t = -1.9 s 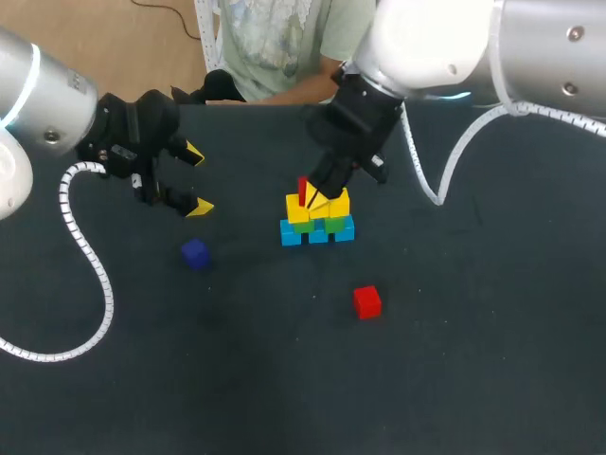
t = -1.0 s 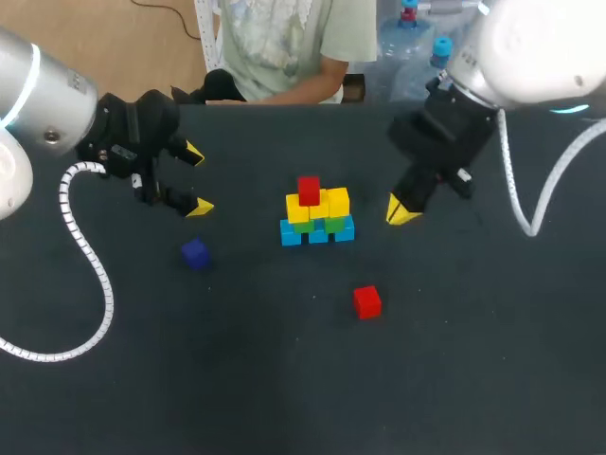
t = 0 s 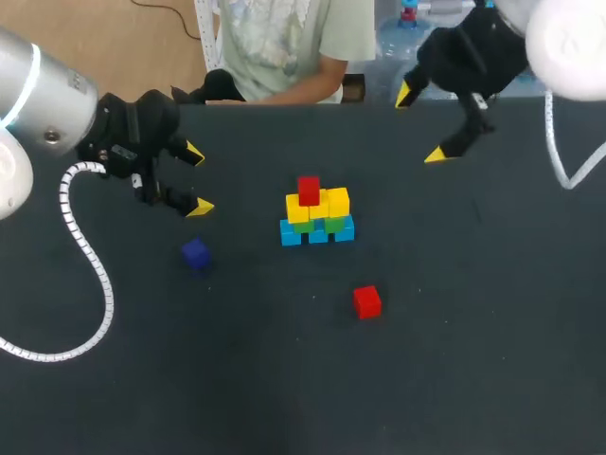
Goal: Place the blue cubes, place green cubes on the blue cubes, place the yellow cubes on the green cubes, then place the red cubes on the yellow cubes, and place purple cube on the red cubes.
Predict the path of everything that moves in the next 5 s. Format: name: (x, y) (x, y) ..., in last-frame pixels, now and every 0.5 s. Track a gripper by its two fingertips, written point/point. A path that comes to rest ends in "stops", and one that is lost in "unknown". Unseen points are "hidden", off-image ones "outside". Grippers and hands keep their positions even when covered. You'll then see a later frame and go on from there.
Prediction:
robot's right gripper: (429, 158)/(402, 107) (433, 173)/(423, 153) (446, 214)/(437, 198) (453, 246)/(425, 201) (455, 251)/(428, 205) (434, 296)/(413, 249) (413, 322)/(390, 274) (392, 331)/(370, 285) (384, 333)/(363, 287) (383, 330)/(362, 283) (381, 326)/(361, 281)

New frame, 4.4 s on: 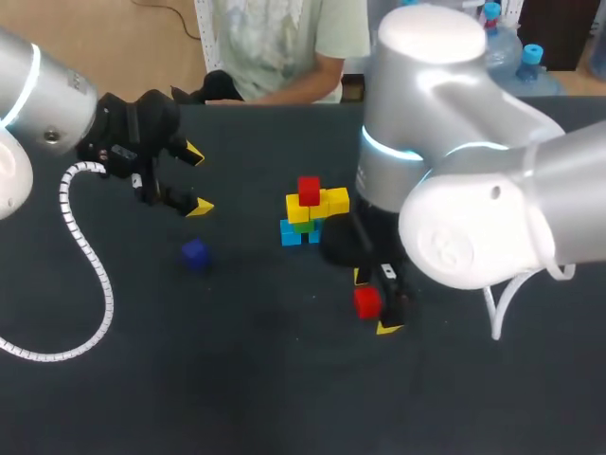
red cube: (367, 302) (367, 302) (367, 302) (367, 302) (367, 305) (369, 308) (367, 281) (359, 238) (349, 202) (338, 188) (334, 185)
robot's right gripper: (384, 330)/(363, 284) (382, 328)/(361, 282) (377, 327)/(359, 281) (383, 329)/(366, 282) (379, 324)/(367, 290) (376, 315)/(370, 299) (371, 298)/(365, 281) (369, 241)/(362, 224) (354, 205)/(347, 188) (345, 194)/(338, 178) (341, 194)/(334, 178)

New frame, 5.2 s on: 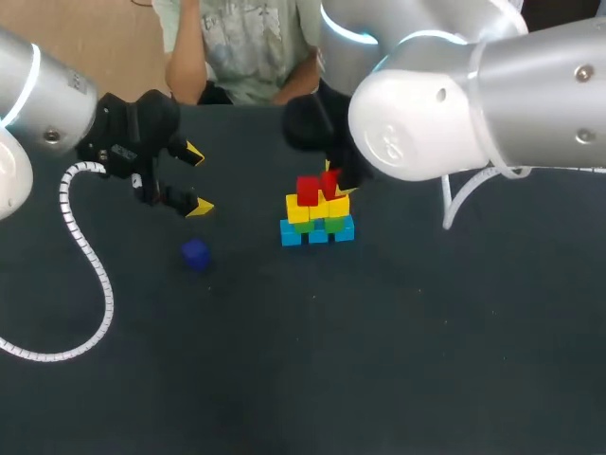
robot's right gripper: (341, 192)/(334, 176) (342, 196)/(336, 180) (344, 196)/(337, 180) (344, 194)/(338, 179) (341, 197)/(335, 182) (339, 199)/(334, 184) (338, 199)/(332, 185) (336, 198)/(331, 183) (337, 198)/(331, 183) (335, 198)/(329, 183) (339, 208)/(324, 169)

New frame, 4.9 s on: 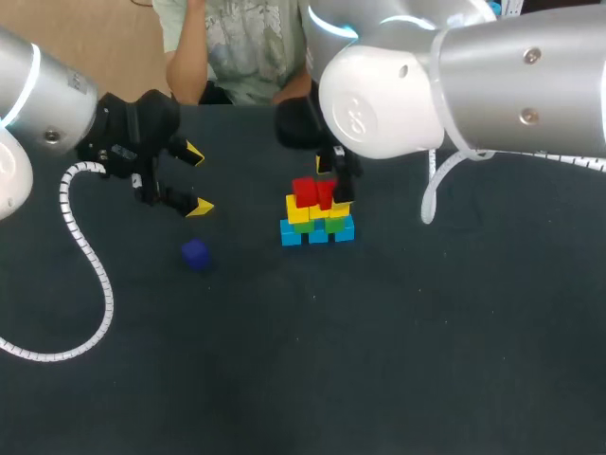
robot's right gripper: (338, 206)/(325, 173) (346, 198)/(331, 155) (363, 200)/(355, 177) (356, 219)/(356, 218) (342, 221)/(342, 220) (336, 217)/(336, 217) (335, 215)/(335, 215) (334, 213)/(334, 213) (332, 212)/(332, 212) stops

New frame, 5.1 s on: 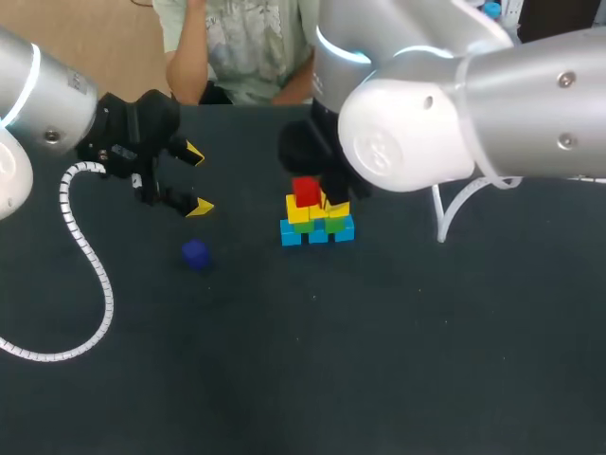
robot's left gripper: (199, 161)/(207, 206) (199, 161)/(207, 206) (199, 161)/(207, 206) (199, 161)/(207, 206) (199, 161)/(207, 206) (199, 161)/(207, 206) (199, 161)/(207, 206) (199, 161)/(207, 206) (199, 161)/(207, 206) (199, 161)/(207, 206) (186, 167)/(194, 208)
robot's right gripper: (330, 208)/(330, 208) (327, 206)/(327, 206) (347, 188)/(347, 188) (373, 178)/(369, 167) (399, 193)/(386, 147) (432, 187)/(422, 137) (442, 189)/(435, 139) (427, 161)/(416, 112) (418, 154)/(406, 107) stops

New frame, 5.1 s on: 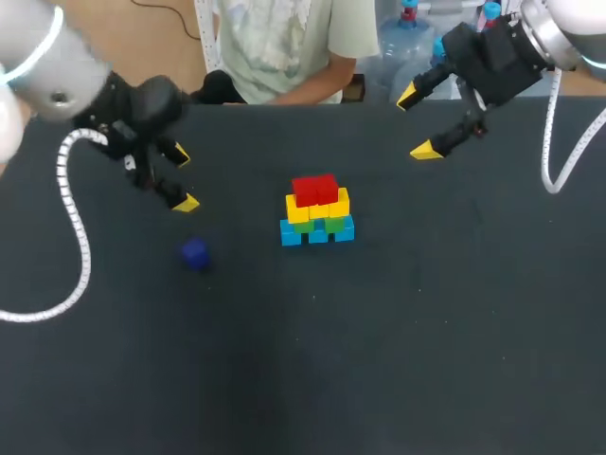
robot's left gripper: (184, 163)/(192, 205) (185, 195)/(209, 231) (188, 233)/(219, 269) (174, 237)/(202, 270) (182, 242)/(210, 273) (180, 241)/(209, 274) (180, 246)/(208, 279) (186, 260)/(196, 272) (184, 251)/(201, 272) (183, 243)/(209, 276) (186, 237)/(212, 271)

